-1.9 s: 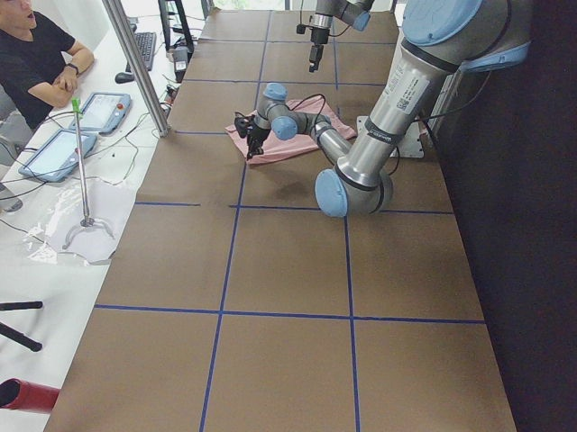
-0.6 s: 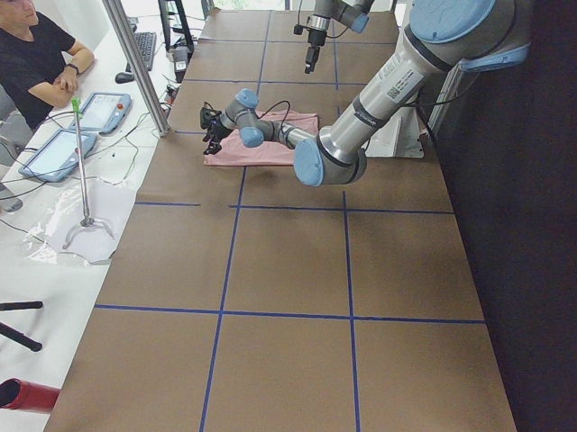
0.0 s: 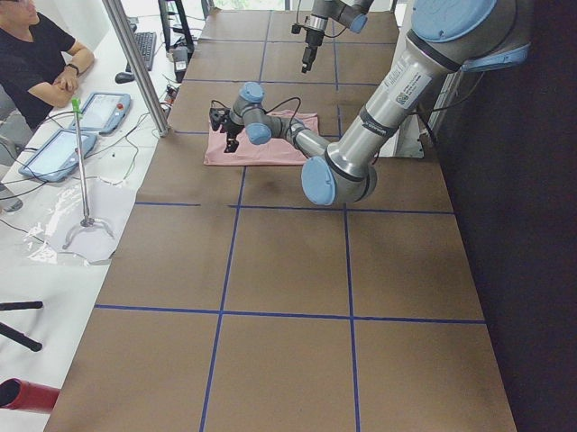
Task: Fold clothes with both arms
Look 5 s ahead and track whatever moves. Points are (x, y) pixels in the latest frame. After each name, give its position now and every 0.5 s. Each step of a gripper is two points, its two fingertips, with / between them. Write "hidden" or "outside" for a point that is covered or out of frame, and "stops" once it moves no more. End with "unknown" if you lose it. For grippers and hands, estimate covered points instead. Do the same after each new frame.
robot's left gripper: (226, 152)/(222, 134) (270, 156)/(261, 139) (314, 164)/(301, 151) (323, 166)/(310, 153) (327, 166)/(315, 155) (324, 163)/(319, 159) (322, 156)/(322, 156) stops
robot's right gripper: (303, 74)/(307, 72) (302, 75)/(306, 73) (301, 75)/(306, 73) (301, 76)/(306, 73) (301, 76)/(306, 73) (301, 76)/(306, 73) (301, 77)/(306, 74) (303, 88)/(308, 82) (307, 112)/(315, 104) (309, 121)/(317, 112) (305, 121)/(314, 112)

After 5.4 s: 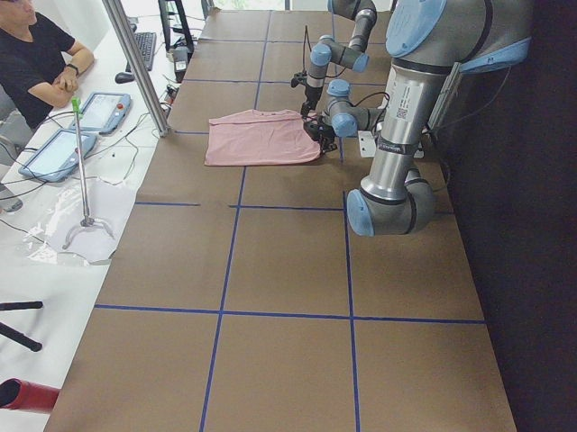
pink shirt: (264, 139) (264, 139) (264, 139) (264, 139) (264, 139) (264, 138) (265, 138) (269, 139) (276, 140) (275, 141) (271, 141)
robot's left gripper: (322, 155)/(321, 154) (322, 155)/(321, 154) (322, 155)/(321, 154) (322, 155)/(321, 154) (322, 155)/(321, 154) (321, 154)/(321, 154) (322, 150)/(322, 150) (333, 145)/(332, 144) (339, 138)/(338, 138) (319, 140)/(318, 139) (306, 143)/(305, 142)
robot's right gripper: (304, 121)/(312, 111) (306, 122)/(313, 112) (307, 122)/(314, 114) (309, 122)/(312, 117) (308, 122)/(312, 117) (310, 120)/(310, 120) (309, 118)/(309, 118) (316, 115)/(316, 114) (325, 113)/(325, 113) (307, 107)/(307, 107) (293, 112)/(293, 112)

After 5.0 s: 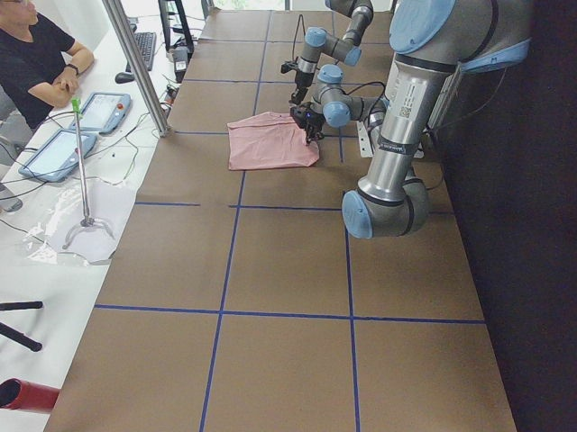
pink shirt: (272, 141) (260, 142) (253, 141) (249, 140) stops
robot's left gripper: (307, 143)/(307, 143) (270, 145)/(270, 144) (224, 163)/(221, 155) (218, 166)/(213, 147) (197, 172)/(198, 151) (177, 219)/(191, 198) (184, 260)/(206, 237) (217, 306)/(236, 278) (231, 328)/(246, 297) (239, 323)/(251, 292) (241, 322)/(253, 291)
robot's right gripper: (294, 112)/(295, 112) (257, 117)/(257, 117) (220, 115)/(223, 114) (208, 103)/(219, 99) (211, 63)/(220, 56) (246, 16)/(247, 7) outside outside (288, 1)/outside stops

